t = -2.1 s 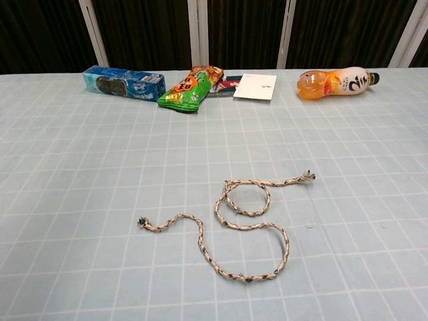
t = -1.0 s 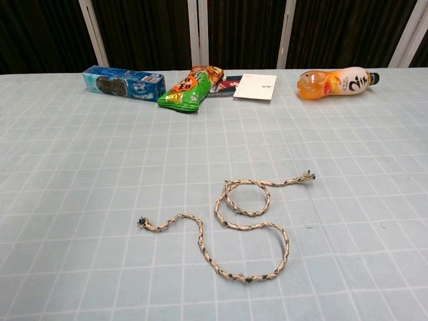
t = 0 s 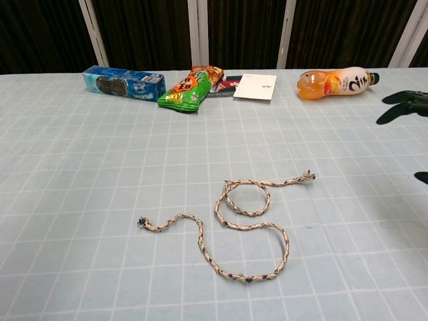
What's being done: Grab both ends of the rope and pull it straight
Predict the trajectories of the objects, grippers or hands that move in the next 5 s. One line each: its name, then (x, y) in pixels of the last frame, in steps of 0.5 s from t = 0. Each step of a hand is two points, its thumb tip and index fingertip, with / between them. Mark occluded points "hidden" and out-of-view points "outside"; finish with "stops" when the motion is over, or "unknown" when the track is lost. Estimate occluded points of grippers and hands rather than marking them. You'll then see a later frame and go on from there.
beige speckled braided rope: (233, 225) (233, 225) (233, 225) (233, 225) (233, 225) (233, 225) (232, 225) (235, 222) (241, 219) (244, 218) (247, 216)
left robot hand: outside outside outside outside outside outside outside outside outside (56, 188)/(86, 145) (116, 205)/(136, 175)
right robot hand: (415, 175)/(378, 122) (322, 177)/(306, 154) (293, 190)/(283, 174) (284, 193)/(278, 181) (280, 191)/(276, 182) (277, 187)/(275, 182) (275, 189)/(274, 185) (286, 176)/(284, 172) (301, 168)/(299, 164) (309, 165)/(307, 161) (312, 162)/(310, 158)

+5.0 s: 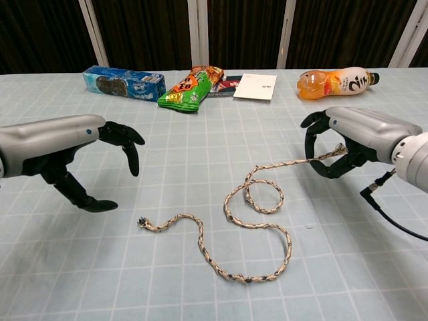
beige speckled braided rope: (247, 216) (250, 215) (253, 214) (254, 214) (255, 214) (254, 213) (250, 203) (239, 180) (214, 162) (210, 131) (211, 132)
left robot hand: (116, 205)/(136, 175) (148, 233)/(162, 204) (161, 233)/(168, 218) (162, 233)/(167, 222) (163, 228)/(166, 223) (158, 220)/(160, 216) (138, 190)/(139, 186) (79, 145)/(81, 141) (13, 114)/(14, 110) outside outside
right robot hand: (312, 162)/(310, 158) (318, 160)/(317, 156) (323, 158)/(321, 155) (325, 159)/(323, 155) (326, 160)/(324, 156) (326, 163)/(324, 159) (329, 160)/(327, 156) (359, 151)/(357, 147) (396, 144)/(394, 140) outside outside

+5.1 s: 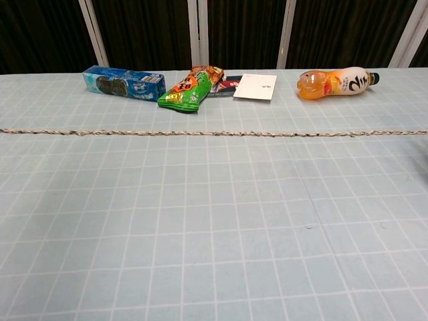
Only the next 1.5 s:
beige speckled braided rope: (211, 134) (211, 146) (211, 145) (213, 186)

